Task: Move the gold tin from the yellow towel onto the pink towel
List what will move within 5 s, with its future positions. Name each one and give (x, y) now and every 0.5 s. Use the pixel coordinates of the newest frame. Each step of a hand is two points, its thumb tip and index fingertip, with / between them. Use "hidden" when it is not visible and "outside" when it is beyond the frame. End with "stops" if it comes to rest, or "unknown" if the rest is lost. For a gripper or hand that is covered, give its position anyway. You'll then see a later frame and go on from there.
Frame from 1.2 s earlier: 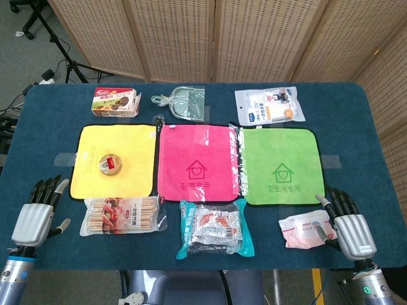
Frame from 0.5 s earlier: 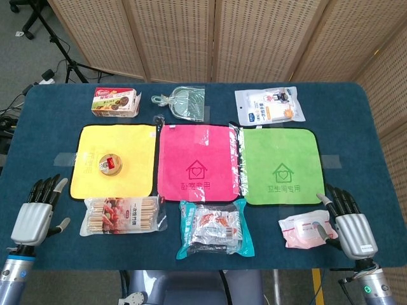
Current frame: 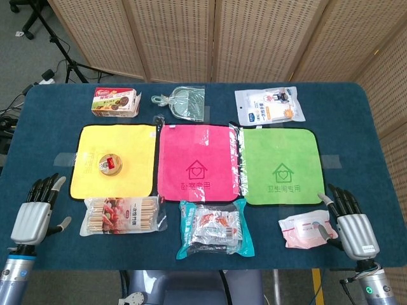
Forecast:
round gold tin: (110, 165) (110, 165) (110, 165) (110, 165) (110, 165) (110, 165) (115, 166) (124, 168) (134, 172) (144, 174) (154, 174)
left robot hand: (70, 217)/(65, 177) (82, 207)/(68, 167) (86, 189)/(72, 157) (85, 178)/(73, 154) (95, 173)/(83, 150) (106, 172)/(95, 149) (115, 173)/(105, 149) (124, 175)/(114, 150) (134, 180)/(125, 154) (143, 182)/(136, 157) (153, 184)/(147, 158)

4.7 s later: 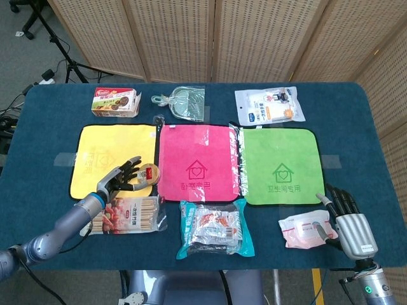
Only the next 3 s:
round gold tin: (148, 174) (159, 175) (169, 175) (179, 177) (191, 177) (200, 177) (202, 177)
left robot hand: (148, 183)/(141, 158) (157, 185)/(151, 158) (167, 186)/(162, 159) (179, 188)/(173, 160) (192, 189)/(186, 160) (199, 185)/(192, 155) (173, 173)/(165, 136)

